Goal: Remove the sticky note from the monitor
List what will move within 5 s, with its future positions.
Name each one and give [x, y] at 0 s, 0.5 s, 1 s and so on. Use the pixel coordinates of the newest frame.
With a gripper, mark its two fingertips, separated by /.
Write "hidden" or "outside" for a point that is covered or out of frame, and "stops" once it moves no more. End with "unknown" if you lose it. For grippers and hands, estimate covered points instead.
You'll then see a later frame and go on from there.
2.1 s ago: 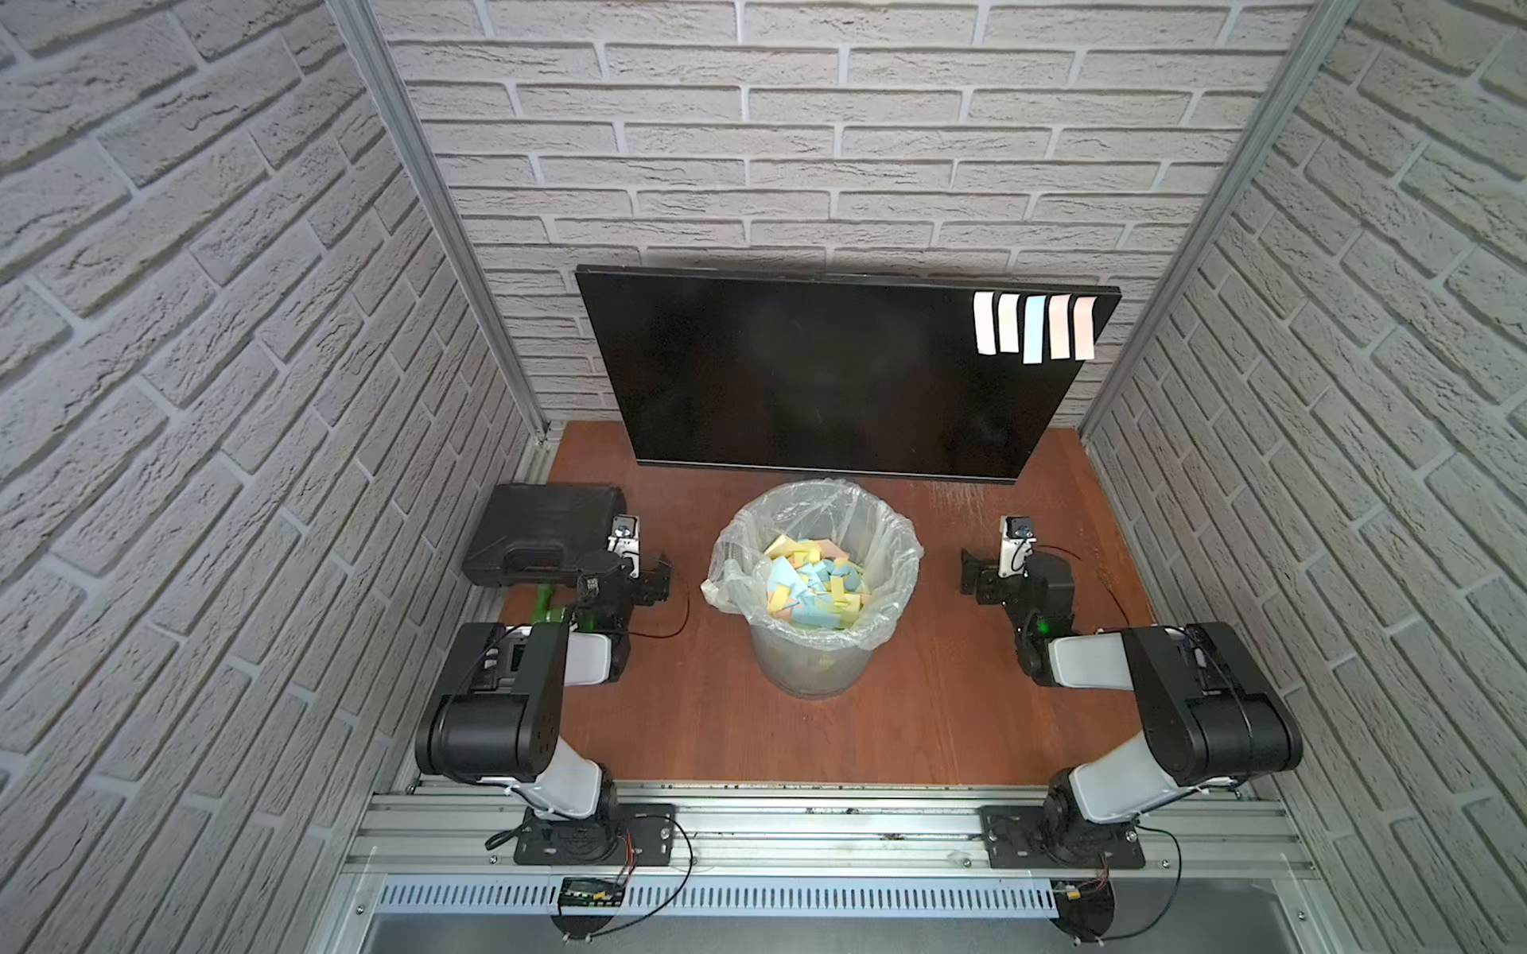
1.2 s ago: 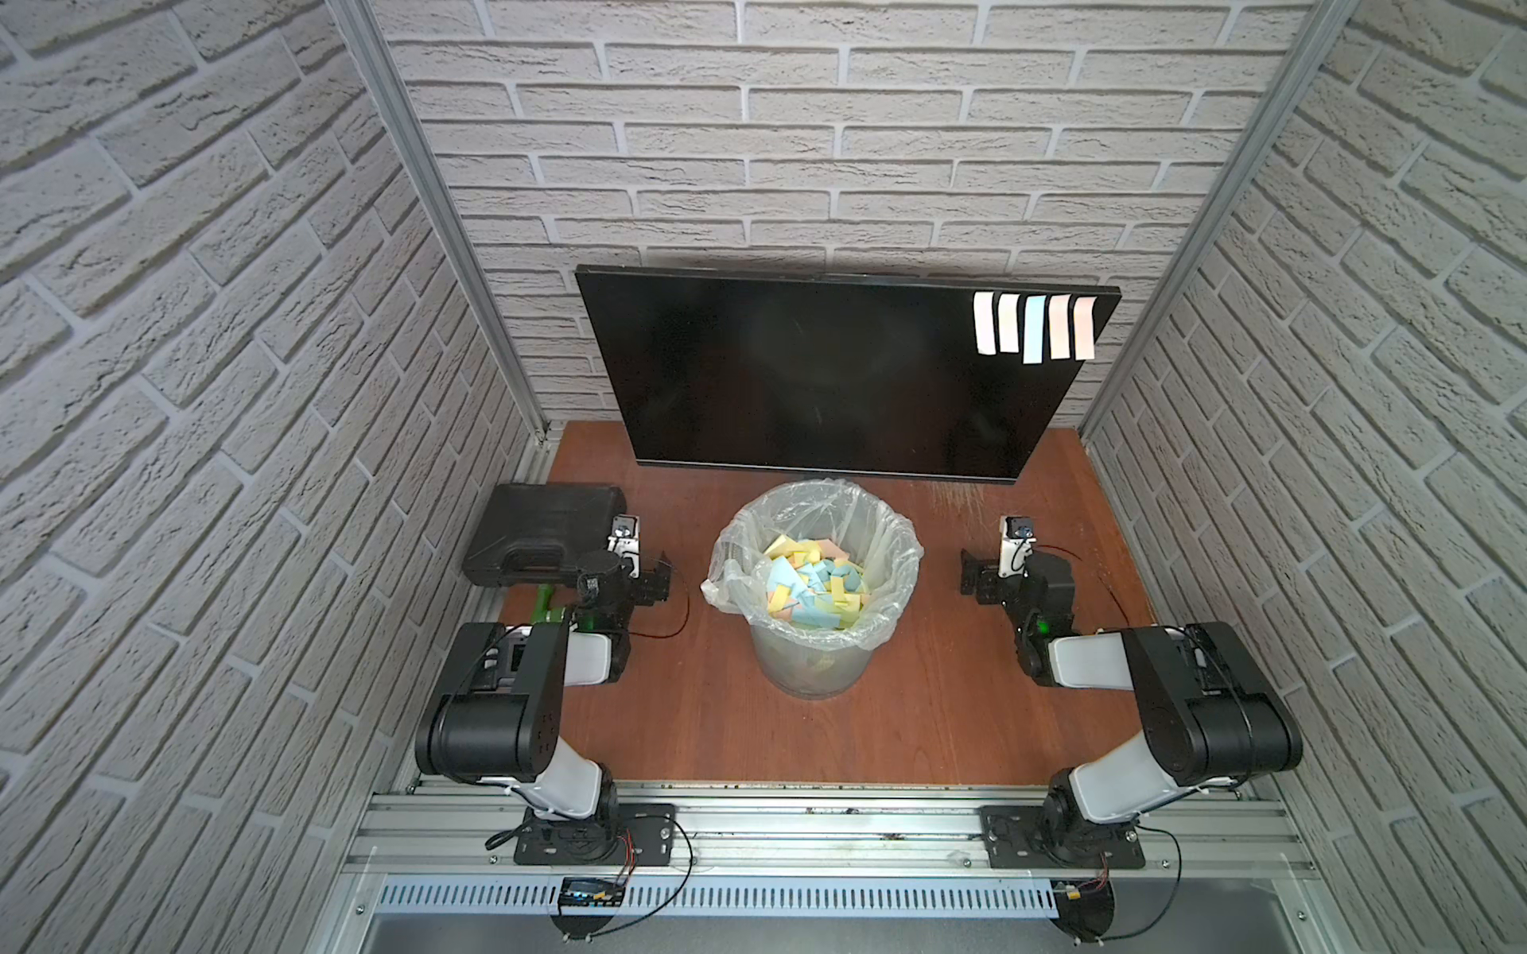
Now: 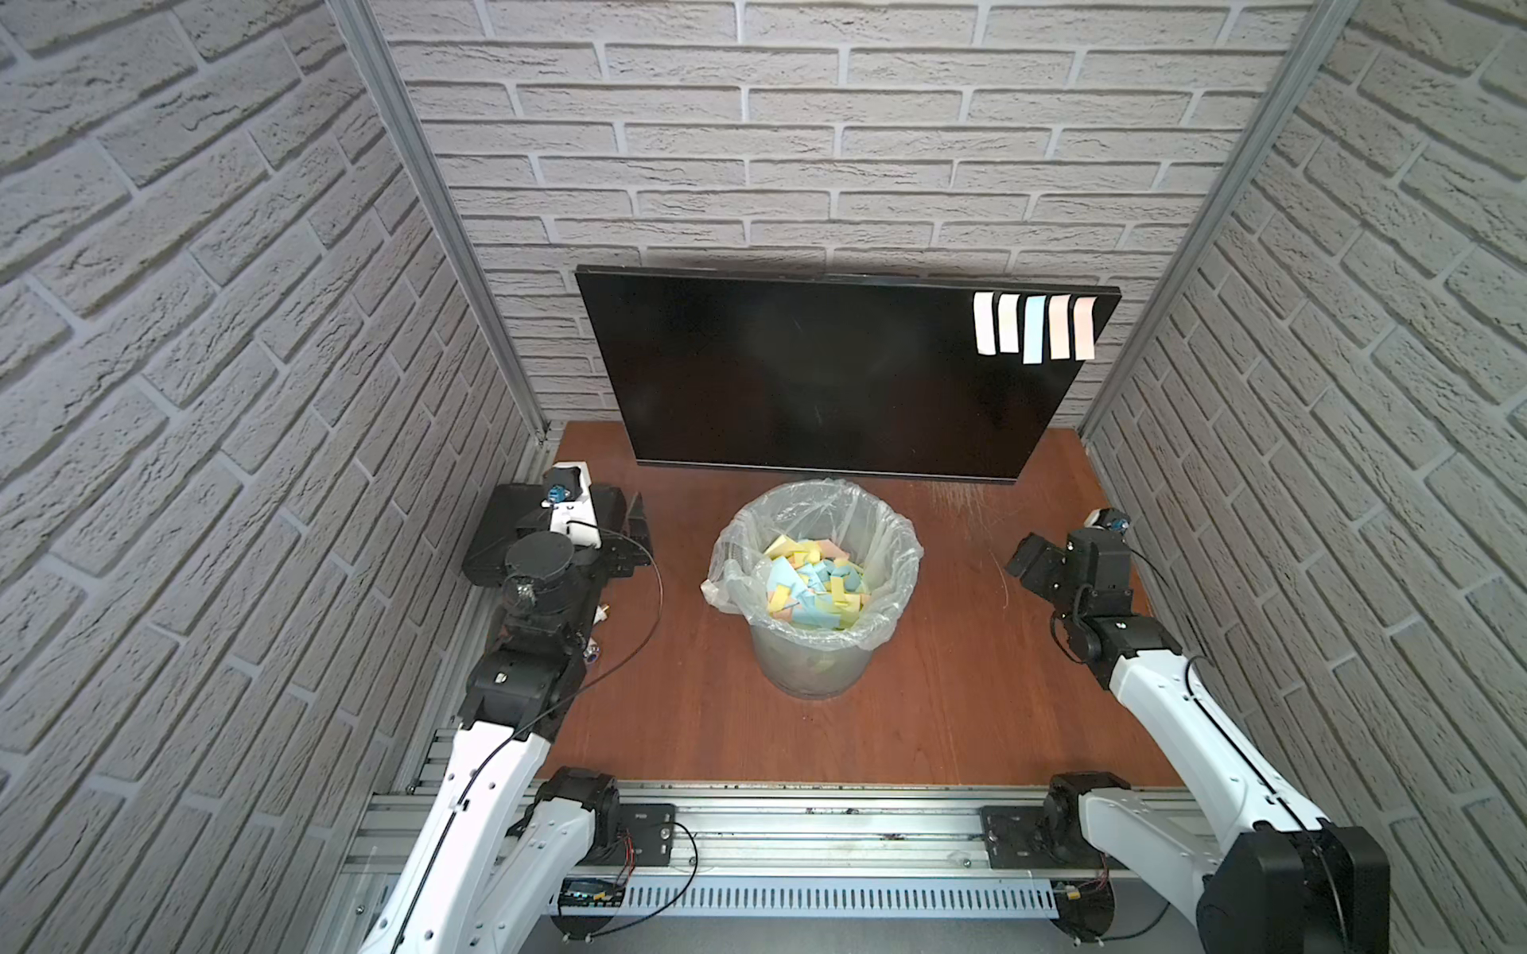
left gripper: [585, 501]/[640, 496] [690, 534]/[694, 498] [688, 544]/[698, 504] [688, 546]/[700, 507] [681, 547]/[692, 511] [690, 542]/[698, 507] [725, 527]/[731, 487] [755, 529]/[765, 484] [752, 561]/[774, 521] [745, 573]/[770, 545] [747, 570]/[768, 552]
right gripper: [1007, 565]/[1031, 534] [1014, 563]/[1038, 532] [1014, 567]/[1038, 536] [1014, 568]/[1038, 537] [1014, 568]/[1038, 537] [1014, 569]/[1037, 538] [1012, 571]/[1036, 540] [1012, 575]/[1036, 544] [1014, 577]/[1039, 546] [1027, 558]/[1042, 526] [1048, 516]/[1046, 483]

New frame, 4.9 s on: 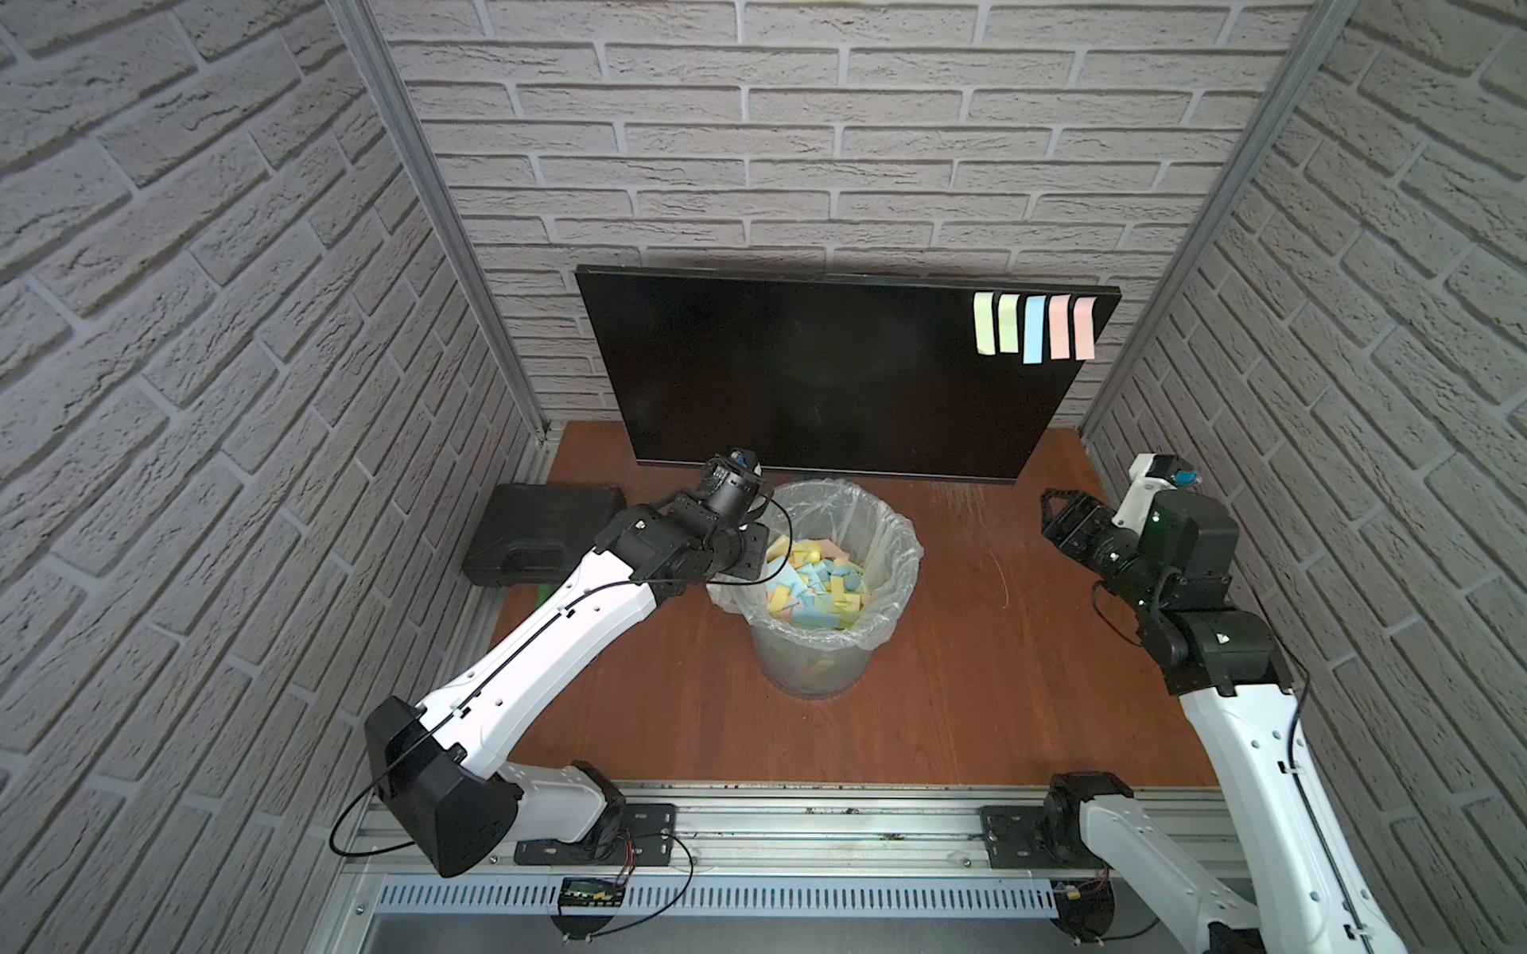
pink sticky note: [1083, 327] [1083, 327] [1083, 327] [1083, 327] [1083, 327] [1083, 327] [1083, 327] [1098, 332] [1050, 391] [890, 506] [820, 555]
right gripper: [1045, 527]/[1045, 494] [1064, 446]/[1052, 410] [1091, 407]/[1081, 373] [1092, 386]/[1086, 356] [1090, 363]/[1086, 336] [1086, 355]/[1081, 336] [1086, 351]/[1086, 341] [1102, 351]/[1105, 343] [1057, 410]/[1059, 403] [902, 520]/[904, 513] [829, 564]/[831, 560]

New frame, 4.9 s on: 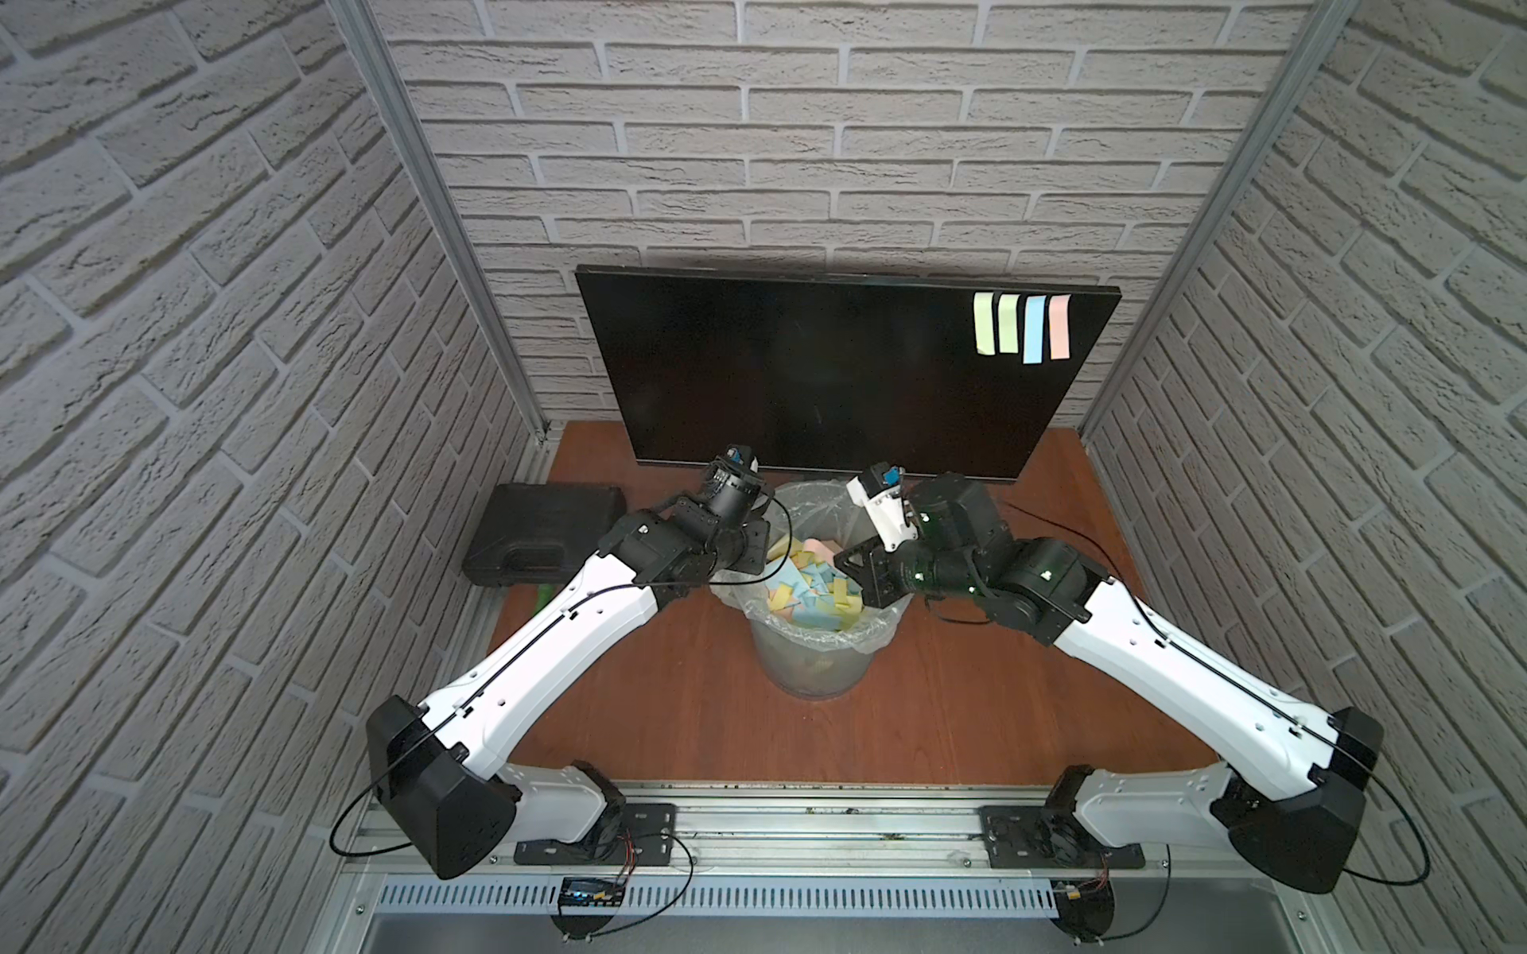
right gripper: [833, 563]/[835, 558] [814, 570]/[816, 565] [814, 575]/[811, 558] [915, 519]/[908, 496] [1026, 472]/[1019, 444] [1073, 415]/[1064, 386] [1070, 377]/[1066, 349] [1064, 363]/[1064, 336] [1057, 356]/[1057, 332] stops

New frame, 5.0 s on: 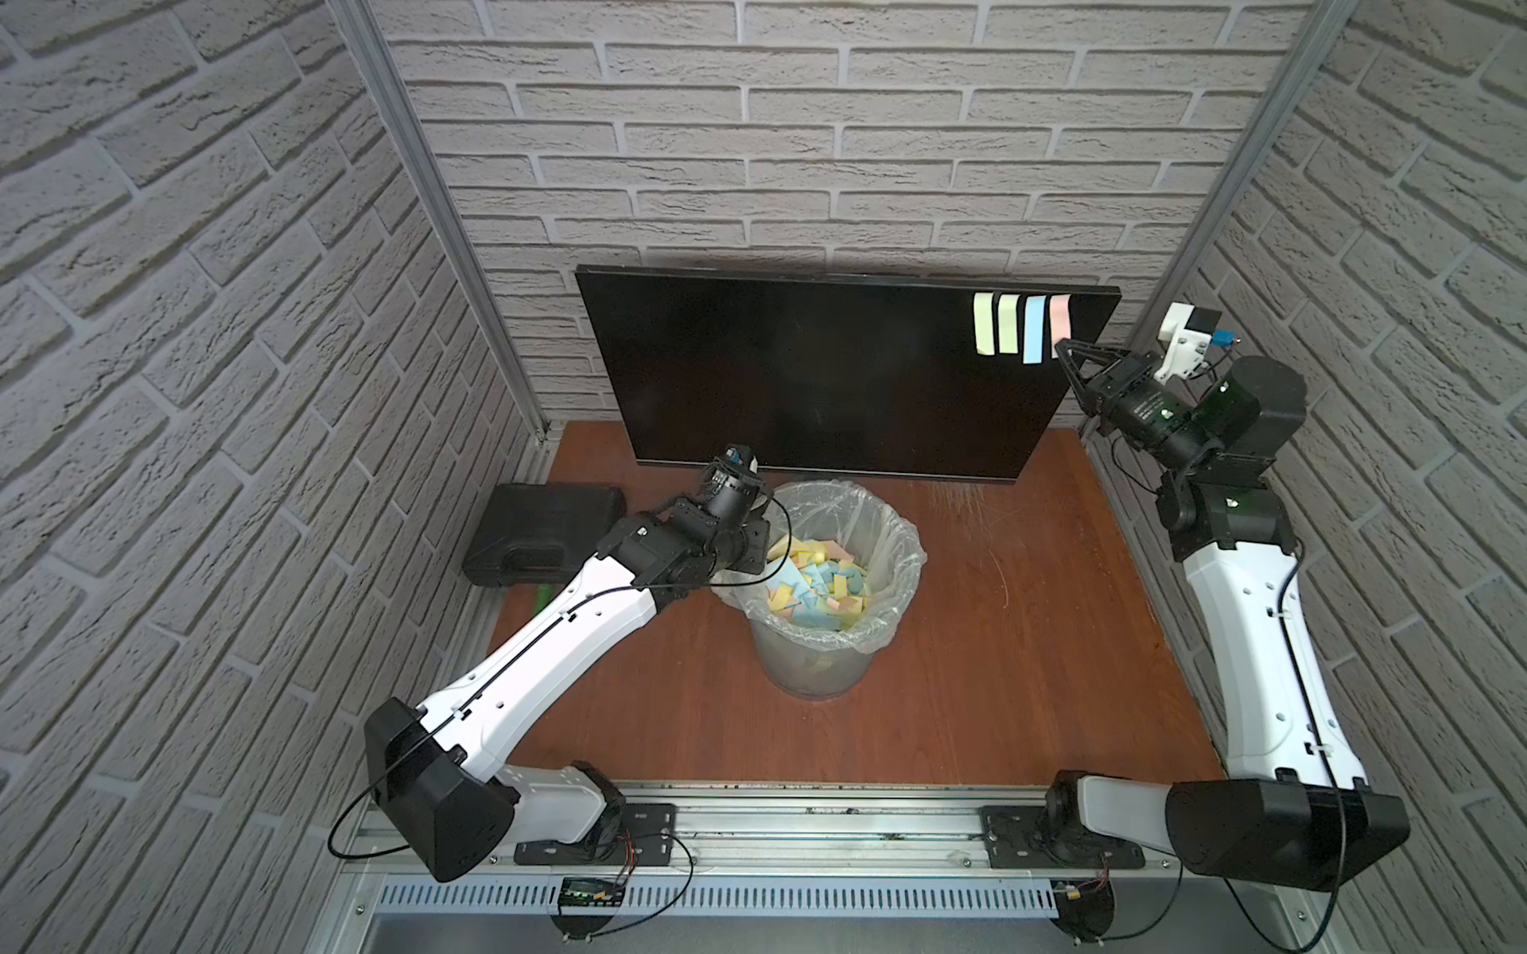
pink sticky note: [1059, 327] [1076, 318] [983, 396] [849, 521] [817, 562] [838, 600] stops
right gripper: [1057, 348]/[1059, 341] [1072, 342]/[1074, 335] [985, 420]/[989, 410] [860, 537]/[862, 530] [819, 569]/[821, 562] [830, 560]/[822, 543] [955, 467]/[945, 442] [1045, 410]/[1038, 384] [1038, 381]/[1038, 357] [1035, 367]/[1035, 346] [1036, 359]/[1035, 340]

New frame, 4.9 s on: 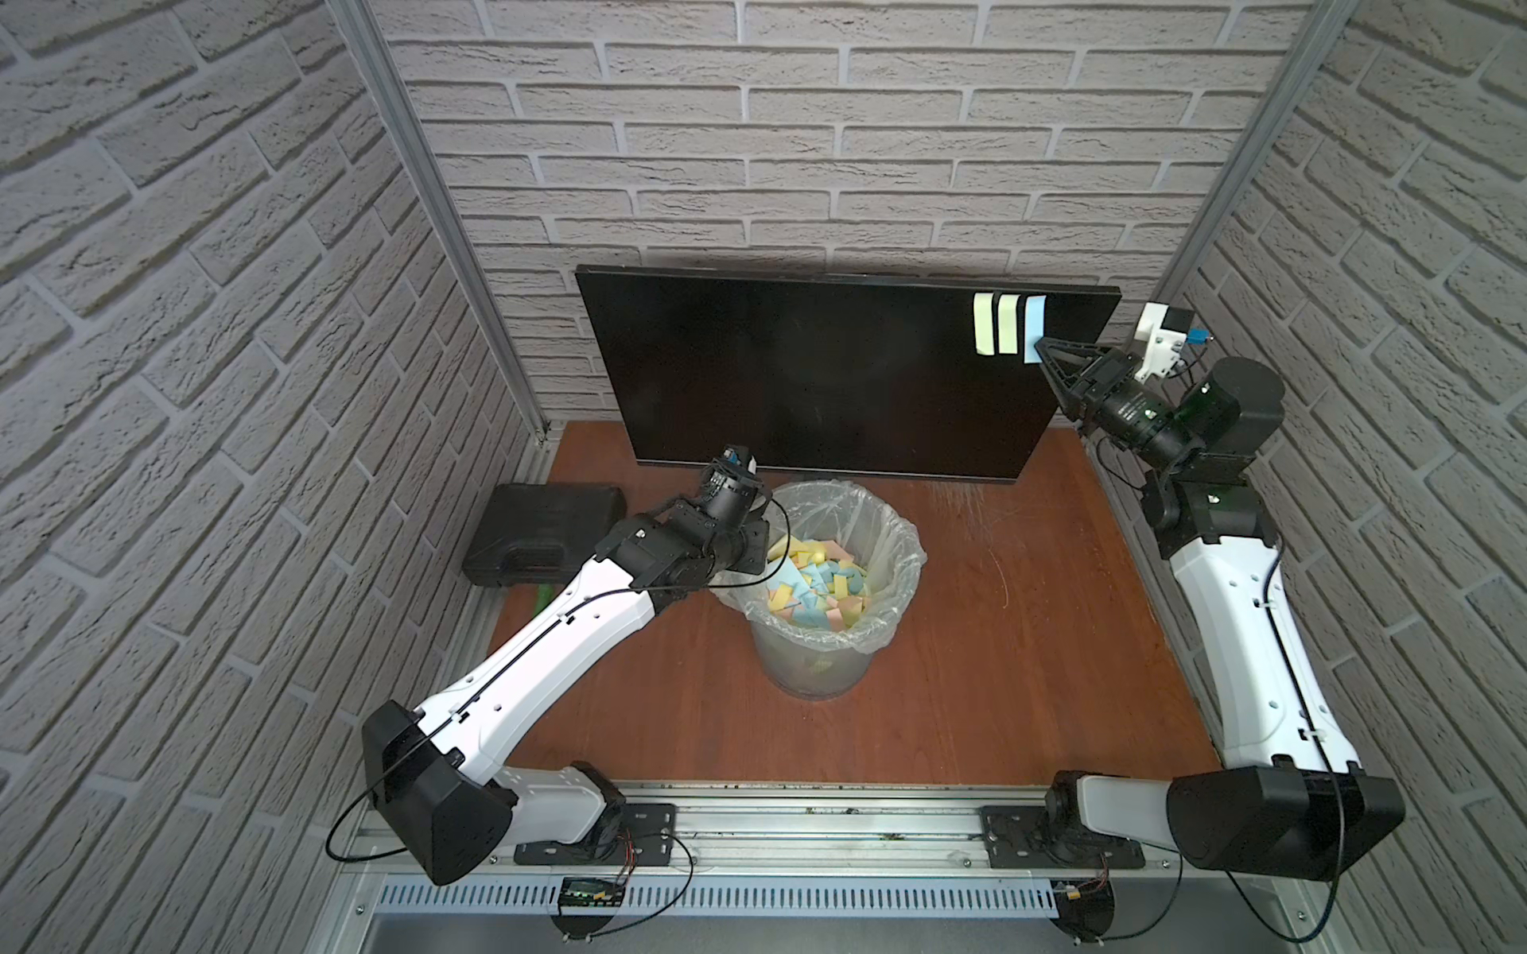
blue sticky note: [1033, 329] [1033, 329] [1042, 324] [1051, 322] [959, 399] [848, 516] [804, 562] [795, 571] stops
right gripper: [1038, 360]/[1035, 339] [1028, 353]/[1031, 346] [1039, 348]/[1042, 340] [1046, 346]/[1049, 339] [959, 425]/[964, 416] [858, 536]/[861, 528] [815, 570]/[817, 564] [807, 578]/[802, 564] [817, 596]/[792, 572] [844, 596]/[803, 562] [922, 504]/[900, 466]

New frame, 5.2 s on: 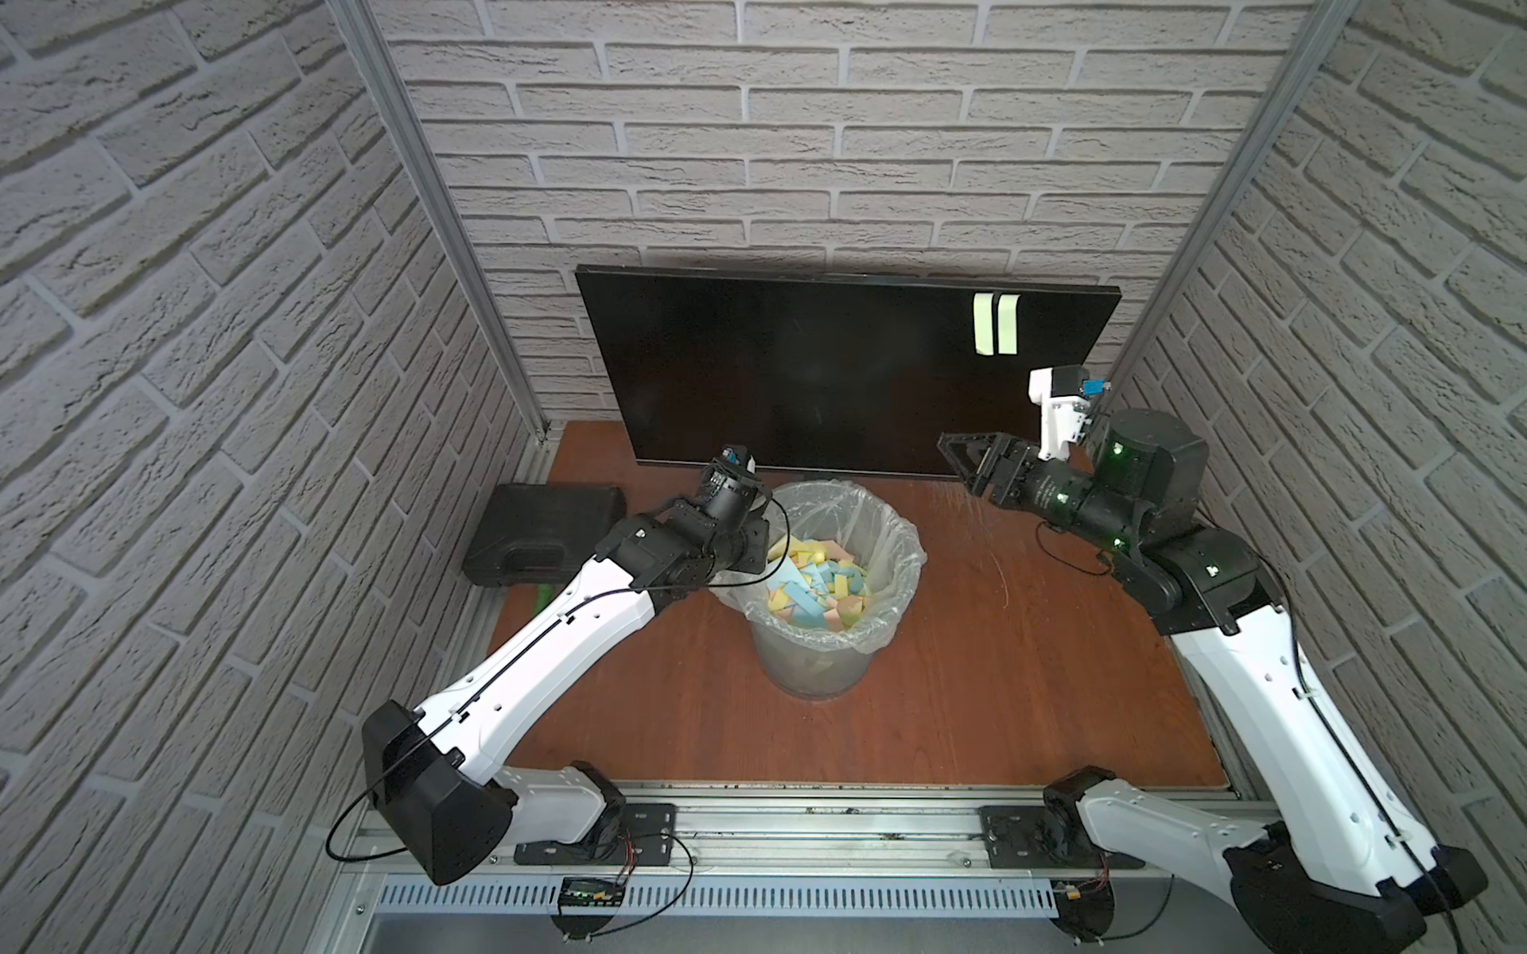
light green sticky note: [1007, 324] [1007, 324] [1007, 324] [1007, 324] [1007, 324] [1007, 324] [1008, 323] [1016, 319] [1006, 339] [952, 405] [890, 479]
right gripper: [947, 463]/[940, 436] [983, 410]/[977, 385] [1012, 365]/[1009, 341] [1009, 354]/[1007, 333] [1009, 348]/[1007, 329] [1004, 341]/[1007, 334] [1006, 340]/[1009, 332] [1015, 335]/[1017, 327] [1005, 356]/[1008, 348] [956, 421]/[960, 412] [896, 494]/[899, 485]

